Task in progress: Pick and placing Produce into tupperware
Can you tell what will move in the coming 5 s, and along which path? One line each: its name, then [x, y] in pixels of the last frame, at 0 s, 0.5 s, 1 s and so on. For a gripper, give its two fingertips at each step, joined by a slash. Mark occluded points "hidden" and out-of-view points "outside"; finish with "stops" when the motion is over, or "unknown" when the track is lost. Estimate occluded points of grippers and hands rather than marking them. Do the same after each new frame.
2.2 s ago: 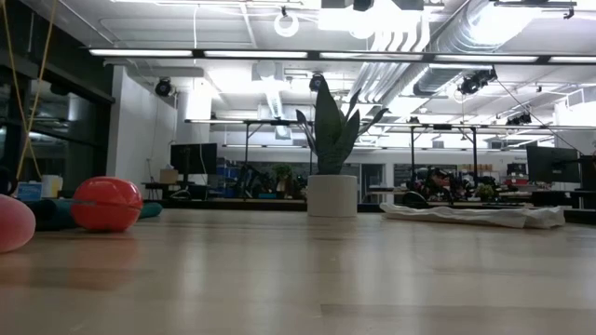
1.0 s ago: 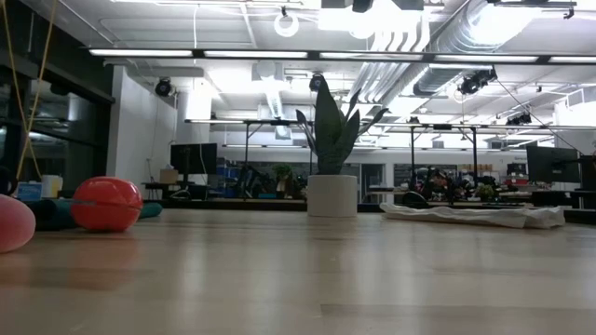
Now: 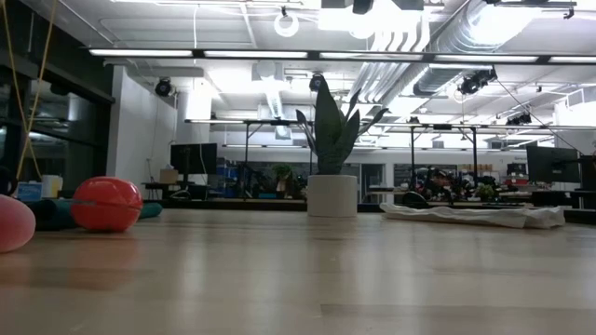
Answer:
robot's left gripper: outside outside outside outside outside outside outside [154, 23]/outside [160, 52]/[144, 19] [140, 72]/[120, 41] [119, 66]/[99, 32]
robot's right gripper: outside outside outside outside outside outside/[336, 18] [363, 27]/[376, 47] [415, 67]/[434, 82] [469, 101]/[492, 112] [504, 129]/[535, 136] [521, 181]/[570, 186]

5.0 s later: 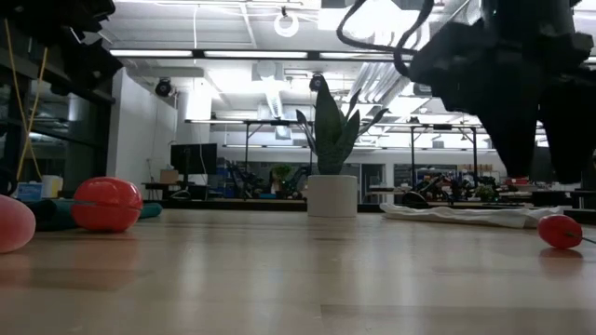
robot's right gripper: [522, 178]/[569, 183] [531, 216]/[588, 221] [511, 216]/[562, 219] [520, 217]/[572, 218] [516, 233]/[572, 239] [541, 233]/outside [547, 234]/outside [546, 236]/[594, 241] [528, 234]/[573, 239] [532, 234]/[576, 238] [548, 234]/[585, 238]

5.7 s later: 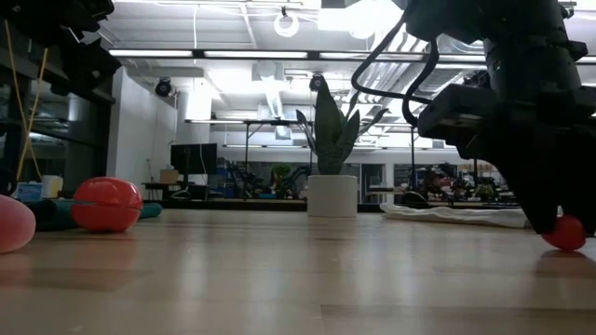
small red cherry with stem: [563, 233] [570, 232] [576, 230] [571, 215] [551, 167] [540, 99] [536, 56] hidden hidden hidden hidden
robot's left gripper: [118, 66]/[97, 31] [118, 66]/[97, 31] [118, 66]/[97, 31] [118, 66]/[97, 32] [118, 66]/[97, 32] [118, 66]/[97, 32] [118, 67]/[99, 33] [120, 69]/[104, 35] stops
robot's right gripper: [552, 235]/[582, 237] [553, 235]/[580, 237] [556, 234]/[583, 236] [564, 224]/[592, 228] [541, 169]/[567, 175] [525, 101]/[550, 110] [535, 37]/[558, 49] [580, 20]/outside outside outside outside

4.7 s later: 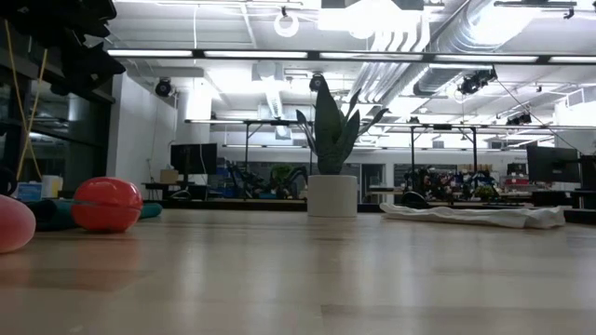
robot's left gripper: [122, 71]/[107, 38] [122, 70]/[106, 37] [121, 70]/[105, 36] [120, 69]/[103, 35] [120, 69]/[103, 35] [120, 69]/[103, 35] [120, 69]/[103, 35] [120, 69]/[103, 35] [120, 69]/[103, 35] [121, 56]/[103, 18] [112, 24]/outside
robot's right gripper: outside outside outside outside outside outside outside outside outside [559, 9]/[586, 33] outside/[441, 7]

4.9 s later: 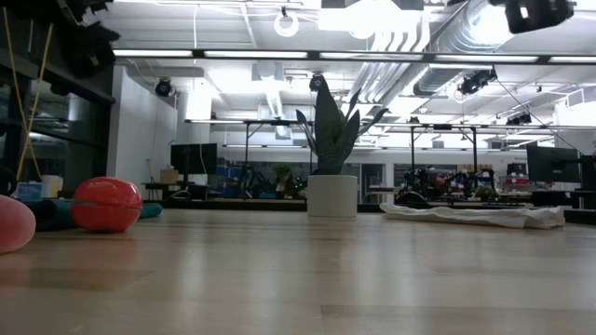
robot's left gripper: [116, 37]/outside outside outside outside [4, 36]/outside [12, 81]/outside outside outside outside outside outside
robot's right gripper: outside/[451, 3] outside/[427, 22] outside/[427, 24] outside/[430, 20] [441, 4]/[444, 34] [462, 12]/[464, 42] [465, 14]/[466, 43] [453, 24]/[457, 50] [450, 27]/[453, 53] [446, 41]/[450, 64] [443, 43]/[448, 66]

